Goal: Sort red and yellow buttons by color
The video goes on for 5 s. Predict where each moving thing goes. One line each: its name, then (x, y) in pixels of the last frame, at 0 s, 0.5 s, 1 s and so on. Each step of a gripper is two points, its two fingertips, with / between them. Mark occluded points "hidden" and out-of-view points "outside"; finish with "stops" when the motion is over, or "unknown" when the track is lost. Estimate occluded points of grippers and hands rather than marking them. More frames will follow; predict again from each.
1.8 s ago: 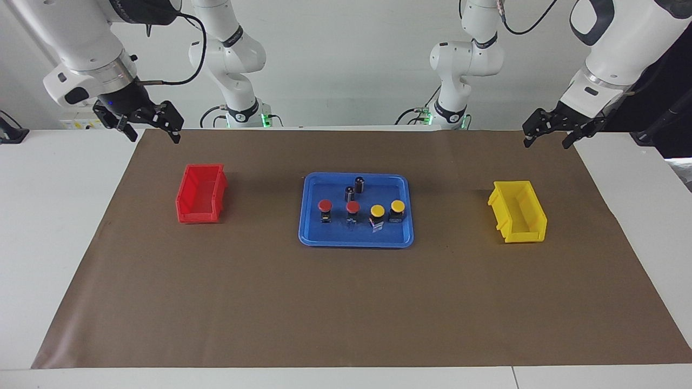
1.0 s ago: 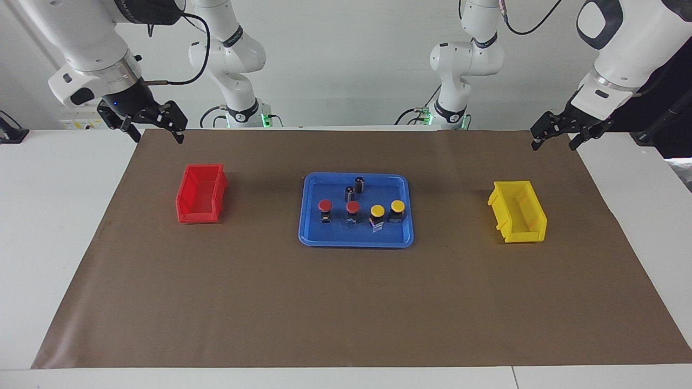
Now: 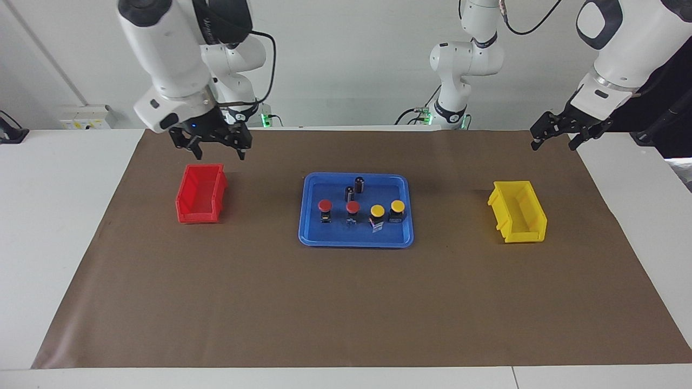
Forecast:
red push button: (324, 211) (324, 211) (324, 211) (324, 211) (324, 211) (324, 211) (324, 211) (319, 209) (248, 194) (205, 179) (201, 176)
robot's left gripper: (538, 146)/(573, 146) (538, 147)/(573, 146) (538, 147)/(573, 147) (539, 149)/(573, 148) (540, 148)/(574, 147) (540, 148)/(575, 148) (540, 151)/(575, 151) (516, 161)/(551, 160) (424, 196)/(454, 192) (392, 207)/(421, 204) (390, 207)/(416, 205)
robot's right gripper: (209, 159)/(248, 160) (305, 188)/(339, 189) (307, 197)/(339, 198) (308, 202)/(338, 202) (310, 207)/(336, 206) (313, 209)/(334, 208) (316, 211)/(334, 210) (317, 212)/(330, 211) (239, 197)/(254, 195) (192, 175)/(205, 173) (192, 175)/(205, 173)

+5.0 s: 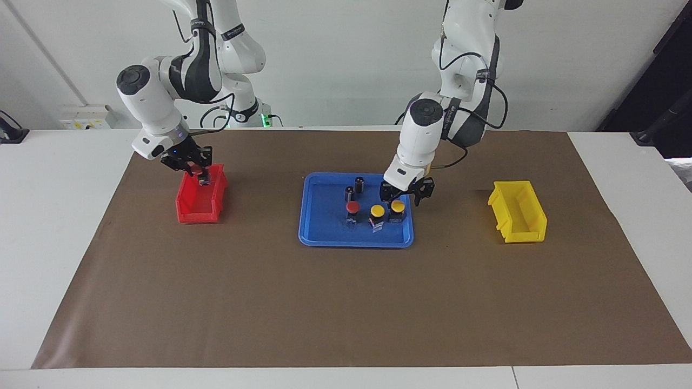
yellow push button: (397, 212) (397, 212) (397, 212) (401, 210) (434, 199) (496, 188) (524, 194) (516, 199) stops
robot's left gripper: (390, 207)/(415, 205) (390, 208)/(412, 206) (386, 209)/(404, 208) (390, 210)/(403, 209) (417, 195)/(431, 193) (504, 182)/(519, 182) (522, 189)/(535, 190) (511, 194)/(524, 195) (514, 195)/(527, 196) (510, 197)/(528, 197) (522, 183)/(550, 185)
robot's right gripper: (193, 175)/(205, 173) (195, 179)/(207, 178) (196, 181)/(208, 179) (192, 181)/(212, 179) (181, 180)/(203, 177) (236, 179)/(263, 177) (331, 202)/(356, 202) (348, 208)/(371, 208) (344, 210)/(365, 211) (343, 209)/(360, 209) (345, 210)/(358, 210)

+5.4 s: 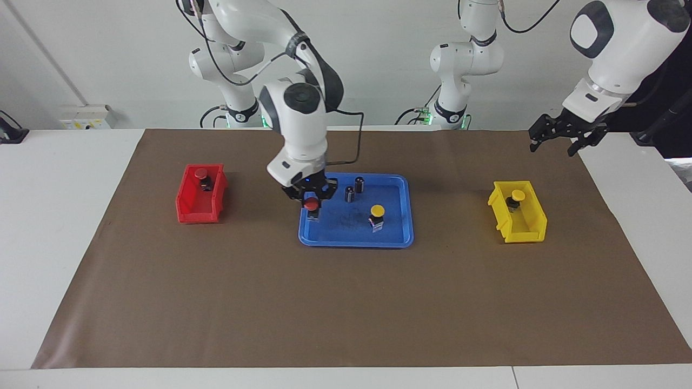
red push button: (313, 210) (204, 189) (196, 192) (199, 194) stops
yellow push button: (376, 217) (376, 217) (376, 217) (376, 217) (376, 217) (385, 213) (445, 203) (518, 213) (530, 218) (527, 221) (524, 223)
robot's left gripper: (536, 148)/(572, 151) (526, 145)/(564, 147) (415, 187)/(448, 184) (363, 206)/(393, 203) (363, 214)/(386, 211) (371, 216)/(383, 214) (436, 195)/(450, 194) (530, 205)/(545, 206) (528, 212)/(542, 213) (520, 216)/(534, 218) (518, 220)/(535, 222)
robot's right gripper: (304, 206)/(318, 206) (197, 185)/(212, 184) (186, 188)/(200, 187) (191, 191)/(205, 190) (192, 193)/(205, 192) (195, 194)/(208, 192) (187, 192)/(208, 190) (174, 181)/(201, 178) (130, 137)/(171, 134) (126, 143)/(166, 143) (119, 141)/(159, 142)

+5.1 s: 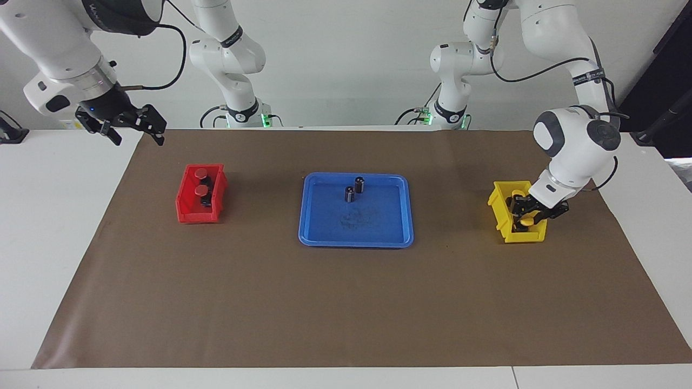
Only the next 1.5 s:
robot's left gripper: (518, 220)/(537, 222) (526, 212)/(557, 215) (545, 183)/(582, 188) (549, 142)/(587, 147)

